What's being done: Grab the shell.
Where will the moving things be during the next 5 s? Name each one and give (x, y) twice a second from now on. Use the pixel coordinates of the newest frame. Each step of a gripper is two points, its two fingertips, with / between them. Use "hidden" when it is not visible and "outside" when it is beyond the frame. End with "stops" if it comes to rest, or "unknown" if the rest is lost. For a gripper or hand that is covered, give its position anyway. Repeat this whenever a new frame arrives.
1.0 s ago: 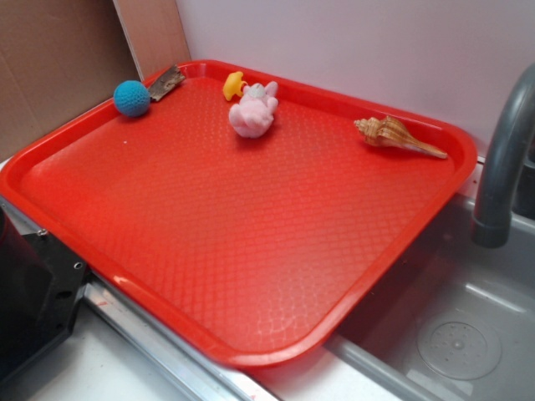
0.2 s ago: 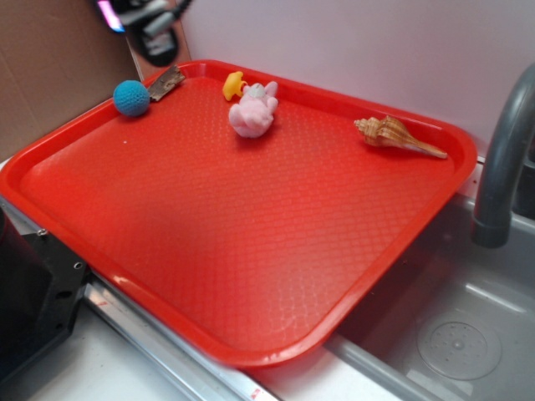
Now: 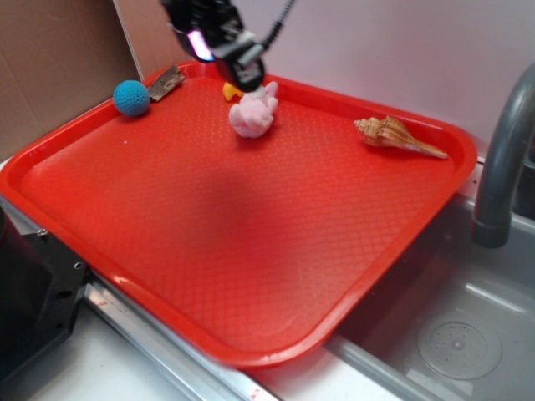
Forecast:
brown spiral seashell: (393, 135) (393, 135) (393, 135) (393, 135) (399, 136) (419, 131) (430, 141) (435, 154) (429, 150) (412, 154) (371, 133)
robot's right gripper: (212, 61)/(245, 80) (302, 84)/(337, 108) (352, 96)/(388, 122) (357, 93)/(394, 120) (366, 120)/(404, 151) (382, 137)/(420, 170) (398, 139)/(432, 176) (396, 115)/(433, 148) (425, 142)/(462, 172) (419, 155)/(443, 182) (372, 121)/(399, 142)

